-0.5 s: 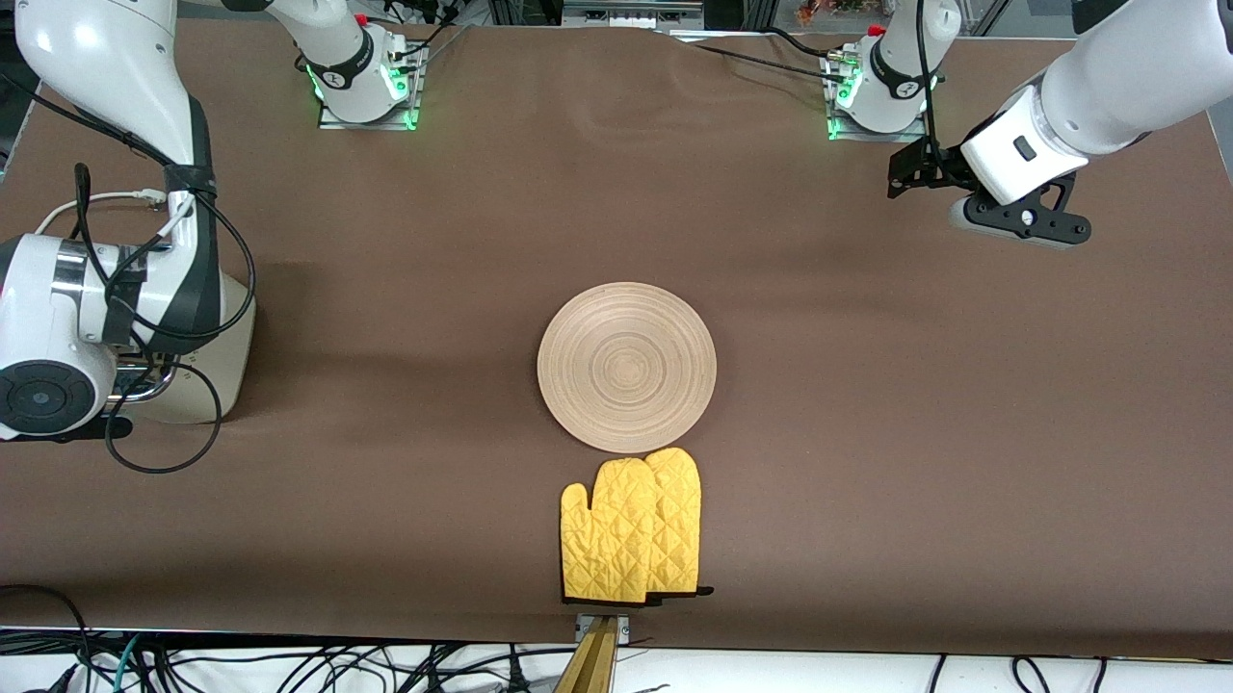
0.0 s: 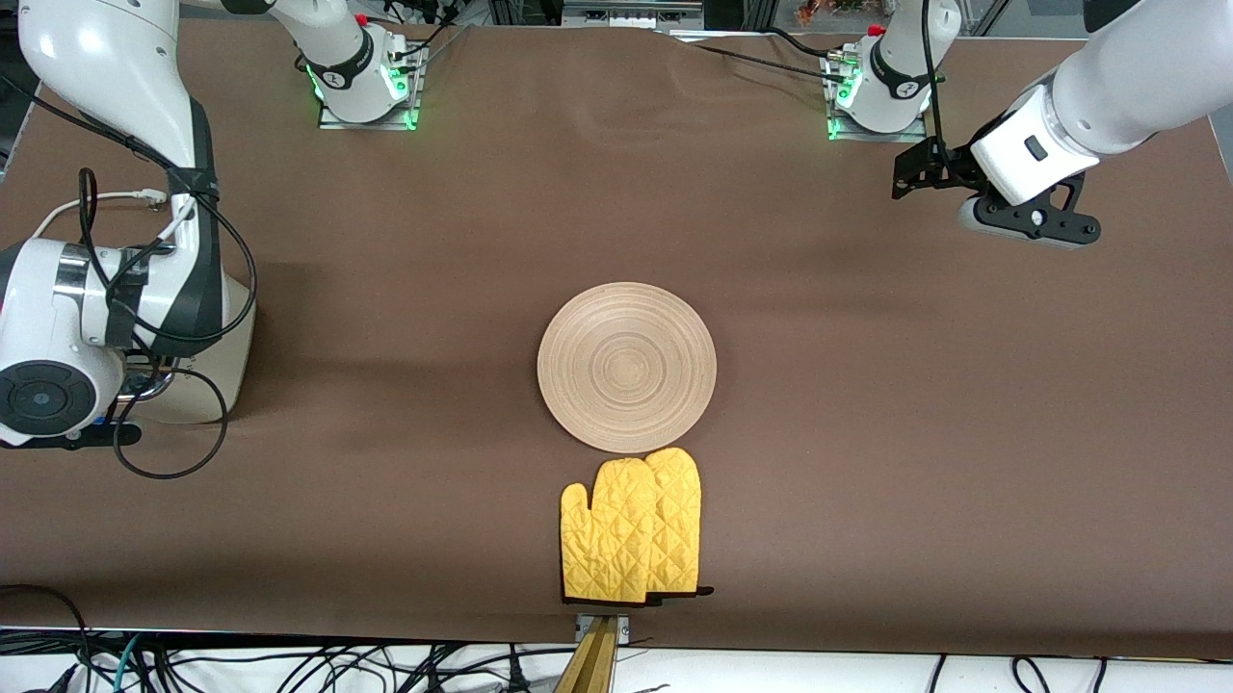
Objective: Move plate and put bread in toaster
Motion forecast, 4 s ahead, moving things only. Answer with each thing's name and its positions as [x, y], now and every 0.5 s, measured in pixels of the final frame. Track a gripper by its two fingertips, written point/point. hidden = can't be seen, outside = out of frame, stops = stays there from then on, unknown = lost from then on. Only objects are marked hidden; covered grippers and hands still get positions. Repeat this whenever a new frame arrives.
robot's left gripper: [897, 191]/[965, 205] [899, 191]/[966, 205] [905, 193]/[972, 206] [908, 194]/[975, 207] [910, 194]/[979, 207] [958, 207]/[1036, 214] [1005, 212]/[1084, 219] [1020, 202]/[1098, 205] [1016, 221]/[1091, 219]
robot's right gripper: [80, 345]/[118, 347] [58, 350]/[143, 355] [83, 345]/[164, 349] [90, 332]/[171, 334] [113, 335]/[193, 335] [139, 339]/[218, 331] [70, 316]/[156, 309] [77, 277]/[161, 271] [95, 270]/[175, 265]

